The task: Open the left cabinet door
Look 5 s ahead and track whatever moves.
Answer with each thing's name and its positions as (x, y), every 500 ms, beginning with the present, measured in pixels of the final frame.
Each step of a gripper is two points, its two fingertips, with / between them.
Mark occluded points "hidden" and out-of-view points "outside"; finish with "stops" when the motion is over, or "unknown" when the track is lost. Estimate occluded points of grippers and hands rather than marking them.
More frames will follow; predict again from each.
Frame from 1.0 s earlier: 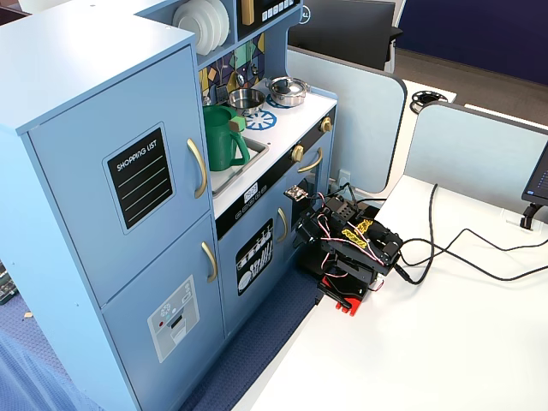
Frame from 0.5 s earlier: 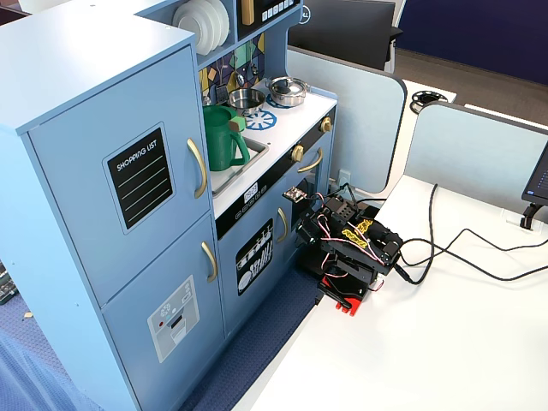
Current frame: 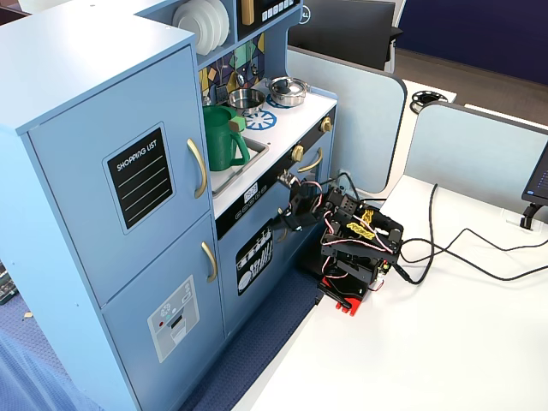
blue cabinet door with shopping list: (130, 171) (130, 171) (132, 172) (136, 174) (140, 177) (147, 182) (147, 182) (147, 182) (155, 191) (164, 203) (164, 203)
black robot gripper: (263, 227)/(265, 231) (243, 199)/(243, 209) (227, 184)/(226, 197) (215, 187)/(216, 202) (204, 189)/(206, 207) (217, 199)/(221, 218) (242, 173)/(243, 191) (231, 164)/(230, 182) (234, 176)/(235, 195) (250, 202)/(252, 218) (263, 217)/(265, 225)

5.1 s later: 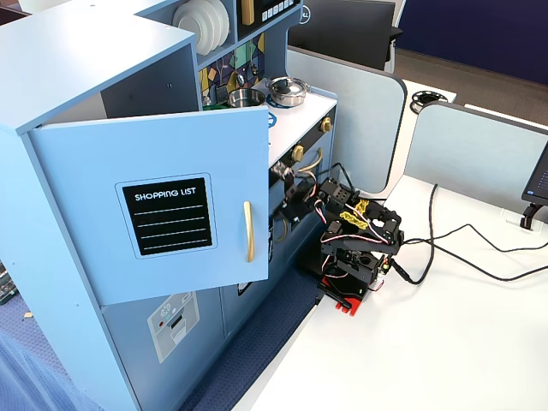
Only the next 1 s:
black robot gripper: (266, 220)/(267, 226) (288, 246)/(290, 249) (292, 246)/(295, 248)

